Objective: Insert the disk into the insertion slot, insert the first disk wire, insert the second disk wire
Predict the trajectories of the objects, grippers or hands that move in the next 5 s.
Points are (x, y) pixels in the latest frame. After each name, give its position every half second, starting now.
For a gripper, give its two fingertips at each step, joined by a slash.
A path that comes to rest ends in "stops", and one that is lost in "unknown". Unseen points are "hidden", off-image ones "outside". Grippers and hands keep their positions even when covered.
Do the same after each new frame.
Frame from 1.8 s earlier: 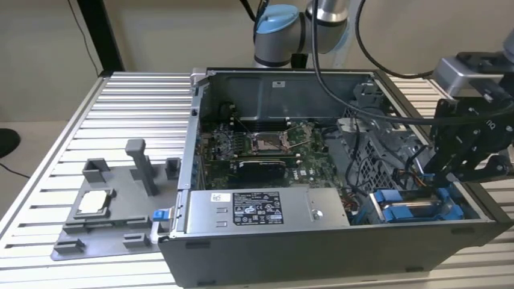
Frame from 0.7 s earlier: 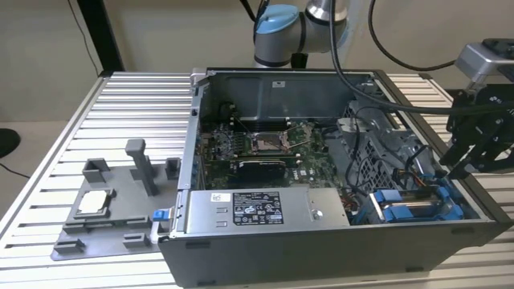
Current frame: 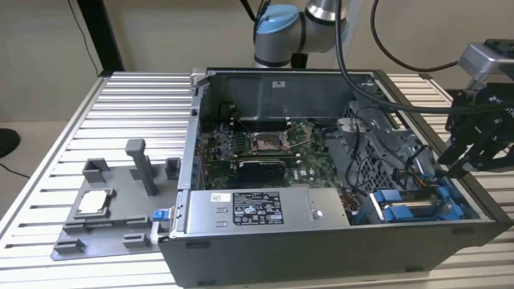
blue disk cable with black connector: (433, 177) (433, 178) (434, 178) (437, 178) (436, 179) (431, 181) (430, 182) stops
gripper: (439, 140)/(474, 185) (435, 142)/(469, 186) (433, 145)/(466, 189) (447, 166)/(447, 166) (445, 169)/(445, 169) (433, 175)/(433, 175) (422, 180)/(422, 180) stops

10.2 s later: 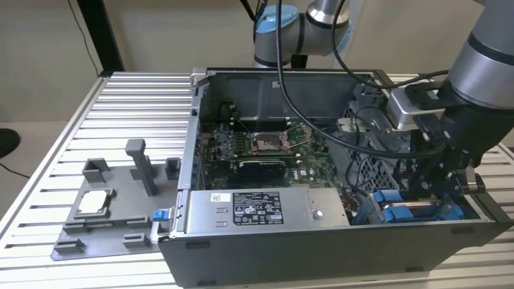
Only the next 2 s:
blue disk cable with black connector: (426, 192) (428, 189) (430, 187) (432, 185) (433, 182)
gripper: (417, 186)/(417, 186) (408, 158)/(436, 206) (415, 149)/(445, 197) (422, 138)/(455, 187) (424, 134)/(458, 184)

